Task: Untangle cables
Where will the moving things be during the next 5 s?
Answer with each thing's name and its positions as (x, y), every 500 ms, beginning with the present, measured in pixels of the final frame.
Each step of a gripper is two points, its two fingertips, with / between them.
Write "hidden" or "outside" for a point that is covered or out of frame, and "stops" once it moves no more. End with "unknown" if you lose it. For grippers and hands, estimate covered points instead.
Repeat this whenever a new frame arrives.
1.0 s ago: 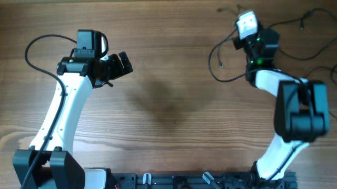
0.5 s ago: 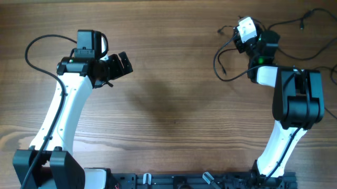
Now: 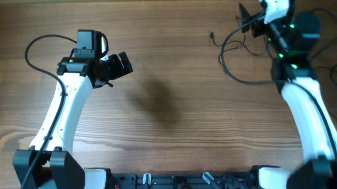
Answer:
robot's left gripper: (108, 76)/(131, 66) (108, 76)/(131, 66) (108, 76)/(131, 66) (108, 76)/(131, 66) (108, 76)/(131, 66) (108, 76)/(131, 66) (108, 76)/(131, 66) (108, 76)/(131, 66) (108, 76)/(131, 66) (107, 67)/(133, 61) (100, 99)/(123, 96)
robot's right gripper: (241, 6)/outside (285, 67)/(328, 67) (285, 130)/(311, 143) (275, 92)/(302, 98) (260, 91)/(285, 94) (254, 94)/(281, 98) stops

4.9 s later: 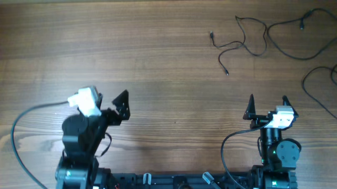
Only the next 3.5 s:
robot's left gripper: (102, 93)/(126, 91) (97, 102)/(120, 100) (94, 99)/(117, 98) (97, 99)/(124, 102) (97, 99)/(124, 102) stops

